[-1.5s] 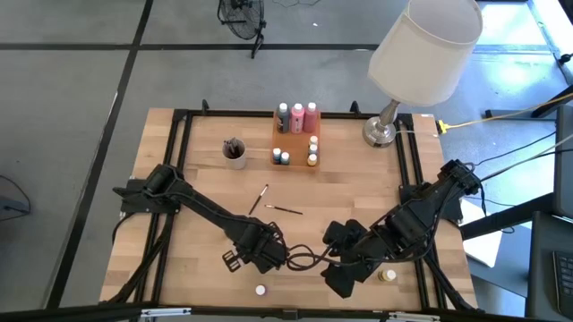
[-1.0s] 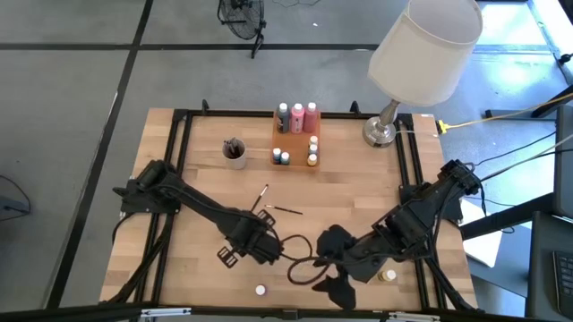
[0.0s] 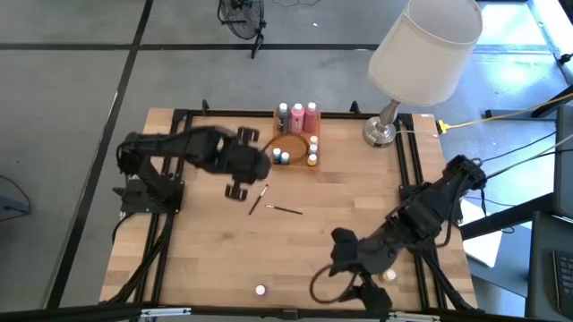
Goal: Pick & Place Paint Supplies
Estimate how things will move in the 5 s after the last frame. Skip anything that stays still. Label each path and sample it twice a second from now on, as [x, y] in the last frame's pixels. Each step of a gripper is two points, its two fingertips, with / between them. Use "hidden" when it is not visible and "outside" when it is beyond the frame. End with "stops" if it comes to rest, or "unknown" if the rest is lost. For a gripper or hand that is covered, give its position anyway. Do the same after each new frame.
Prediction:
small red paint bottle: hidden hidden hidden [277, 129] [278, 136] [279, 142] [278, 143] hidden hidden hidden hidden
robot's left gripper: [257, 162]/[255, 171] [259, 127]/[256, 134] [274, 119]/[271, 126] [279, 123]/[276, 129] [280, 131]/[277, 137] [279, 135]/[276, 140] [279, 137]/[276, 142] [276, 141]/[273, 146] [277, 142]/[275, 148] [278, 141]/[275, 149] [275, 138]/[272, 145]
robot's right gripper: [341, 302]/[331, 278] [331, 267]/[327, 243] [323, 242]/[322, 221] [320, 229]/[320, 208] stops

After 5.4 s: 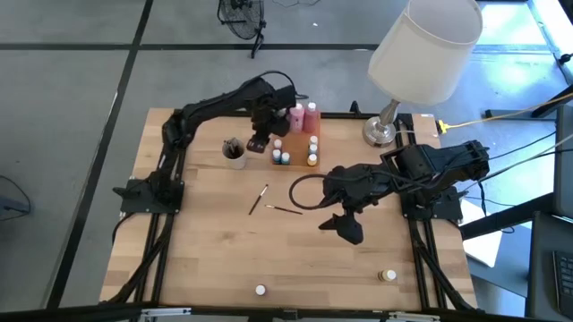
robot's left gripper: [267, 139]/[264, 147] [255, 138]/[255, 147] [248, 165]/[249, 174] [237, 205]/[238, 216] [236, 203]/[242, 213] [241, 180]/[249, 187] [255, 176]/[263, 181] [262, 180]/[268, 185] [263, 186]/[269, 191] stops
robot's right gripper: [320, 228]/[319, 208] [325, 243]/[323, 221] [333, 262]/[328, 238] [346, 280]/[341, 256] [346, 292]/[342, 267] [344, 306]/[341, 281] [337, 286]/[336, 263] [330, 267]/[330, 245] stops

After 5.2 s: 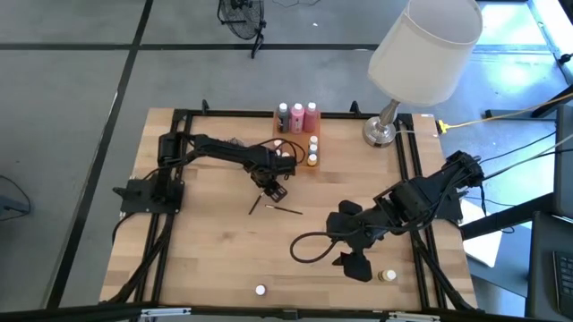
black-handled paintbrush: [259, 199] [259, 199] [256, 198] [253, 198] [246, 204] [248, 197] [260, 174] [251, 158] [221, 196] [199, 246] [195, 258]
robot's left gripper: [264, 183]/[269, 188] [265, 182]/[268, 185] [265, 184]/[266, 186] [266, 187]/[266, 187] [260, 197]/[260, 197] [263, 191]/[263, 191] [266, 155]/[266, 155] [258, 145]/[258, 145] [233, 172]/[232, 172] [179, 247]/[179, 247] [172, 259]/[172, 259]
robot's right gripper: [334, 264]/[333, 242] [334, 264]/[333, 242] [333, 264]/[333, 242] [333, 265]/[332, 243] [337, 273]/[335, 250] [340, 279]/[337, 255] [338, 278]/[335, 253] [337, 267]/[335, 243] [332, 251]/[332, 227] [330, 242]/[329, 219] [328, 239]/[328, 216]

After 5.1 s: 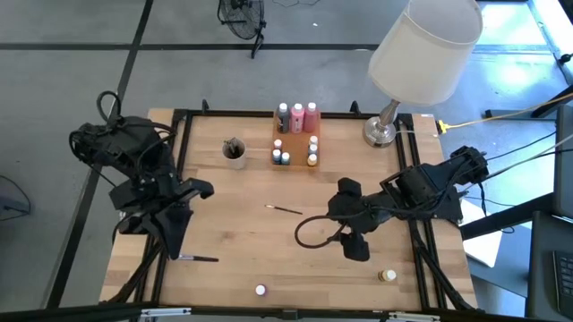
black-handled paintbrush: [195, 259] [248, 165] [232, 127] [198, 102] [211, 124] [227, 136] [234, 143] [235, 146] stops
robot's left gripper: [172, 259]/[172, 259] [251, 137]/[251, 137] [247, 112]/[247, 113] [205, 82]/[205, 82] [205, 110]/[205, 110] [220, 121]/[221, 121] [236, 131]/[236, 131] [239, 136]/[239, 136] [242, 140]/[243, 141] [238, 126]/[239, 129] [234, 133]/[233, 136]
robot's right gripper: [328, 239]/[328, 216] [328, 239]/[328, 217] [327, 240]/[328, 217] [326, 240]/[326, 217] [323, 238]/[323, 215] [323, 239]/[322, 217] [322, 238]/[322, 216] [322, 238]/[321, 216] [322, 236]/[322, 214] [322, 236]/[322, 214] [357, 263]/[359, 244]

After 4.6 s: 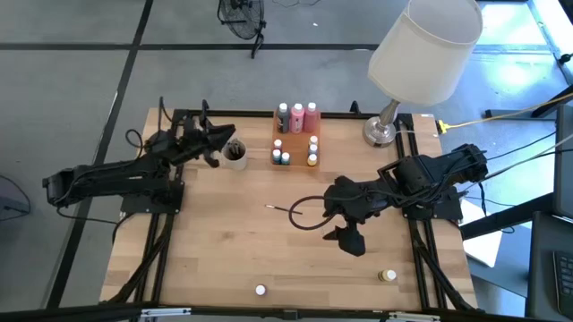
small ochre paint bottle: [387, 276] [387, 276] [387, 276] [387, 276] hidden hidden hidden hidden hidden hidden [343, 229]
robot's left gripper: [235, 125]/[236, 128] [234, 135]/[233, 137] [236, 151]/[235, 152] [237, 158]/[235, 160] [237, 164]/[235, 166] stops
robot's right gripper: [324, 238]/[323, 217] [366, 266]/[370, 246] [390, 281]/[403, 265] [391, 285]/[407, 273] [380, 281]/[396, 272] [382, 281]/[399, 272] [385, 279]/[398, 272] [384, 279]/[397, 272] [387, 277]/[394, 274] [385, 278]/[390, 274] [352, 235]/[357, 228]

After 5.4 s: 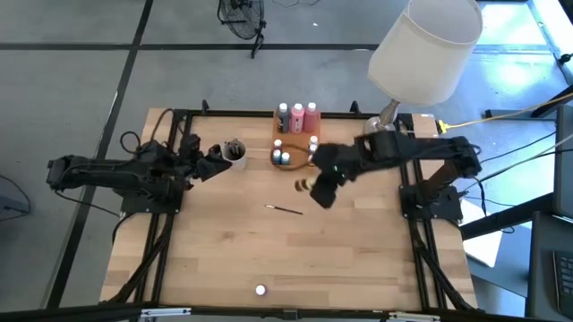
small ochre paint bottle: [304, 184] [298, 163] hidden hidden hidden hidden hidden hidden hidden hidden hidden
robot's left gripper: [233, 165]/[230, 167] [215, 151]/[212, 154] [220, 145]/[218, 147] [221, 142]/[219, 145] [221, 144]/[219, 146] [221, 144]/[219, 146] [221, 147]/[219, 150] stops
robot's right gripper: [315, 189]/[318, 183] [302, 154]/[305, 147] [302, 153]/[305, 147] [303, 157]/[306, 151] [303, 158]/[306, 152] [300, 157]/[302, 152] [302, 161]/[304, 156] [302, 162]/[304, 156] [301, 162]/[303, 156] stops

